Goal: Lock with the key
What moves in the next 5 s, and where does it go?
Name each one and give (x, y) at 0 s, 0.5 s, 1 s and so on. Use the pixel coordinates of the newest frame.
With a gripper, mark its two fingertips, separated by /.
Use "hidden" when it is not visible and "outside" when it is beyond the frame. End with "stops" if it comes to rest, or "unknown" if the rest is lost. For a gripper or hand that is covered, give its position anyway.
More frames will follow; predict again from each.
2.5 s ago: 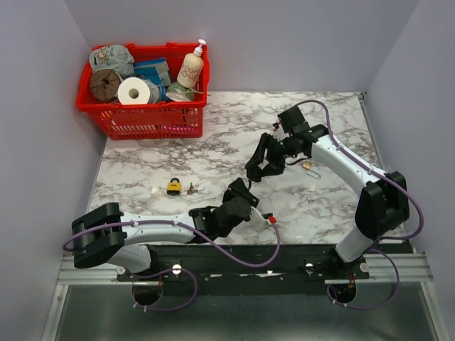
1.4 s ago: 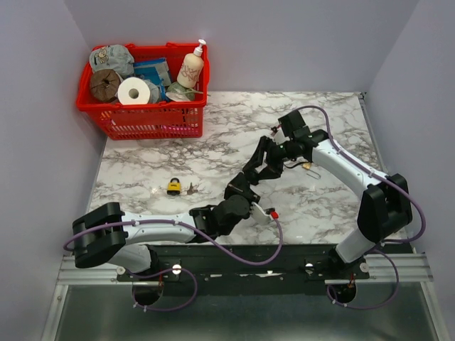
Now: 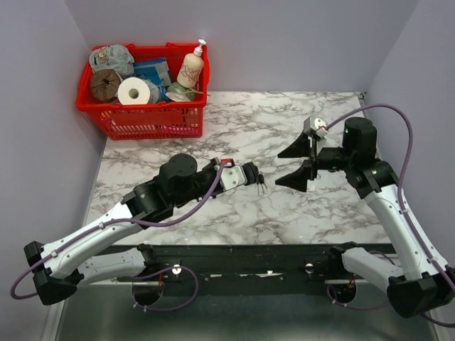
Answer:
black padlock: (247, 173) (246, 195) (244, 217) (244, 215) (244, 210) (243, 204) (244, 198) (247, 189) (245, 187) stops
bunch of black-headed keys: (261, 182) (263, 203) (263, 224) (262, 222) hidden hidden hidden (271, 201) (268, 196) (266, 191) (263, 186)
robot's left gripper: (241, 171)/(241, 172) (243, 190)/(243, 191) (245, 209)/(245, 210) (245, 209)/(245, 209) (244, 198)/(237, 217) (230, 197)/(228, 210) (233, 196)/(233, 199) (234, 190)/(235, 191) (233, 190)/(233, 190) (228, 188)/(228, 188) (232, 194)/(232, 194)
robot's right gripper: (276, 179)/(278, 155) (272, 197)/(262, 173) (264, 223)/(247, 203) (252, 225)/(244, 215) (249, 222)/(245, 216) (251, 215)/(248, 207) (248, 204)/(246, 196) (249, 194)/(248, 185) (248, 190)/(248, 181) (251, 197)/(252, 170) (252, 204)/(247, 178)

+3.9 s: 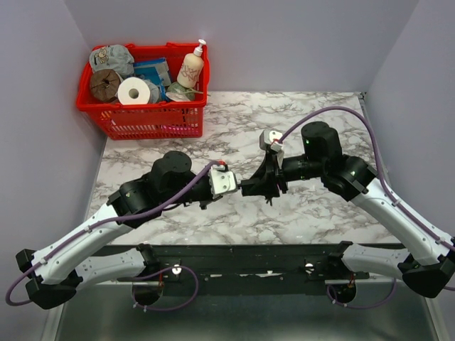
bunch of black-headed keys: (269, 197) (266, 192) (264, 187) (264, 187) (265, 188) (266, 193) hidden hidden hidden (267, 189) (270, 191)
robot's left gripper: (234, 190)/(234, 190) (229, 187)/(229, 187) (231, 195)/(231, 195) (235, 193)/(235, 193) (236, 193)/(236, 193) (237, 192)/(237, 192) (230, 182)/(233, 197) (230, 188)/(232, 195) (234, 194)/(234, 194) (238, 195)/(238, 195) (242, 194)/(242, 194)
robot's right gripper: (248, 190)/(248, 181) (248, 195)/(250, 169) (252, 203)/(249, 176) (249, 199)/(246, 182) (248, 196)/(245, 184) (247, 195)/(245, 185) stops

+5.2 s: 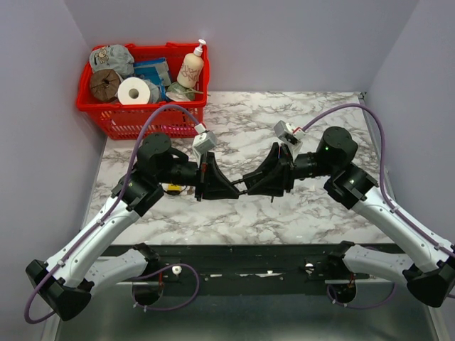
black padlock: (245, 183) (245, 188) (244, 192) (244, 195) (243, 195) (241, 192) (241, 191) (242, 190) (241, 190) (241, 175) (240, 152)
bunch of black-headed keys: (271, 191) hidden hidden (266, 201) (265, 204) (262, 200) (262, 198) (262, 197) (261, 199) (258, 187) (256, 167)
robot's left gripper: (243, 194)/(243, 194) (239, 193)/(239, 193) (237, 197)/(237, 197) (240, 201)/(240, 201) (236, 199)/(236, 199) (234, 193)/(234, 193) (232, 191)/(232, 191) (232, 190)/(232, 190) (231, 192)/(231, 192) (204, 155)/(221, 164) (216, 152)/(227, 141)
robot's right gripper: (244, 193)/(242, 184) (243, 196)/(242, 187) (241, 203)/(239, 195) (241, 207)/(240, 200) (243, 209)/(242, 200) (243, 209)/(241, 196) (247, 214)/(245, 197) (248, 210)/(248, 192) (248, 202)/(248, 192) (250, 181)/(253, 173) (242, 160)/(248, 155)

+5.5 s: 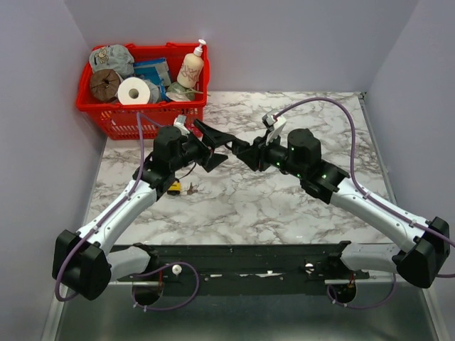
black padlock: (237, 146) (235, 146) (233, 146) (230, 146) (228, 146) (228, 149) (222, 147) (209, 160) (209, 185) (210, 187) (211, 188)
bunch of black-headed keys: hidden hidden hidden hidden (241, 157) (240, 162) (243, 165) (248, 175) (250, 175) (252, 179) (253, 182)
robot's left gripper: (228, 155)/(234, 137) (238, 149)/(244, 132) (239, 146)/(243, 135) (230, 143)/(235, 132) (229, 147)/(234, 137) (230, 150)/(235, 140) (225, 148)/(229, 137) (207, 155)/(217, 150) (209, 194)/(222, 195) (210, 191)/(223, 192) (206, 190)/(219, 191)
robot's right gripper: (238, 153)/(244, 149) (236, 150)/(243, 145) (235, 150)/(242, 145) (238, 161)/(247, 153) (238, 161)/(247, 152) (238, 158)/(241, 154) (241, 159)/(241, 159) (248, 169)/(248, 169) (249, 171)/(249, 171) (250, 174)/(250, 174) (252, 175)/(252, 175)

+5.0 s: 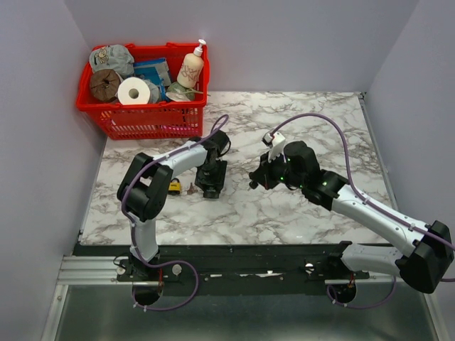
bunch of black-headed keys: (253, 182) (247, 187) (238, 194) (233, 199) (232, 196) (230, 193) stops
small brass long-shackle padlock: hidden hidden hidden (311, 170) hidden hidden hidden hidden (311, 170) (308, 169) (301, 167)
robot's left gripper: (206, 190)/(219, 191) (200, 187)/(220, 189) (183, 157)/(206, 156) (162, 148)/(185, 144) (160, 156)/(182, 149) (161, 156)/(182, 149) (165, 149)/(186, 147) (174, 146)/(194, 148) stops
robot's right gripper: (252, 175)/(252, 175) (252, 174)/(252, 174) (241, 180)/(241, 180) (227, 192)/(227, 192) (231, 185)/(231, 185) (231, 185)/(235, 185) (254, 167)/(270, 159) (299, 167)/(311, 157) (300, 172)/(309, 162) (302, 171)/(309, 163) (301, 164)/(301, 164)

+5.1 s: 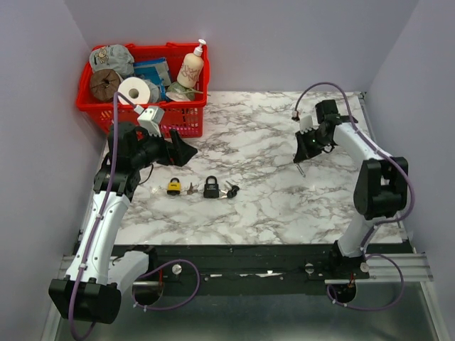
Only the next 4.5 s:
small brass long-shackle padlock: (299, 167) (293, 151) hidden hidden hidden hidden (256, 161) (239, 190) (246, 198) (248, 195)
robot's left gripper: (177, 145)/(196, 149) (225, 143)/(243, 156) (265, 158)/(280, 168) (277, 161)/(286, 167) (281, 166)/(283, 167) (277, 168)/(277, 168) (250, 172)/(250, 172) (231, 197)/(231, 197) (237, 203)/(237, 203) (240, 200)/(240, 200)
robot's right gripper: (299, 160)/(300, 160) (297, 143)/(298, 144) (295, 149)/(296, 150) (292, 154)/(292, 155) (289, 155)/(290, 155) (279, 149)/(292, 160) (281, 151)/(296, 150) (281, 196)/(281, 170) (262, 211)/(258, 189) (253, 203)/(252, 192)

